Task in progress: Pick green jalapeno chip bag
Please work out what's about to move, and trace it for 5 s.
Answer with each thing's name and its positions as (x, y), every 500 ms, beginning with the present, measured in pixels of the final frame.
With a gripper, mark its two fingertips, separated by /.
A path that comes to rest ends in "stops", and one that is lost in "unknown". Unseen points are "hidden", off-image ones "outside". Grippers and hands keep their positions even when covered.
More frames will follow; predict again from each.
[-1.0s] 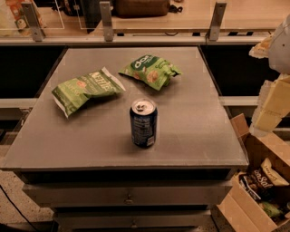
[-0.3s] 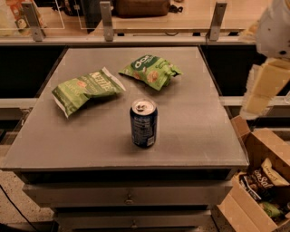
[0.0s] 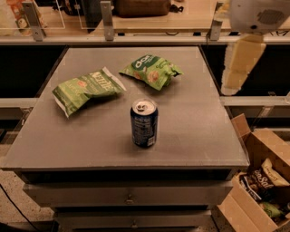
robot gripper with yellow fingers: (228, 92)/(215, 16) (198, 68)/(186, 4) (167, 61)/(150, 0) (144, 70)/(126, 1) (138, 72)/(120, 2) (132, 69)/(109, 1) (132, 72)/(108, 9) (133, 80)/(106, 22) (131, 82)/(104, 26) (125, 92)/(98, 35) (120, 98)/(93, 42)

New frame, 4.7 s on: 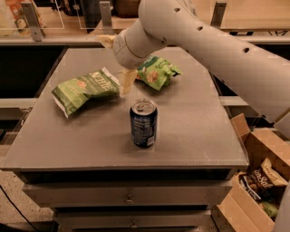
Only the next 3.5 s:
green Kettle jalapeno chip bag: (86, 90) (86, 90) (83, 89) (80, 87) (76, 86) (77, 84) (78, 73) (76, 64)
robot gripper with yellow fingers: (123, 95)/(96, 39) (118, 100)/(91, 44) (110, 96)/(89, 53) (101, 88)/(88, 64) (92, 80)/(88, 75) (92, 76)/(88, 69) (93, 64)/(89, 56) (93, 55)/(88, 47)

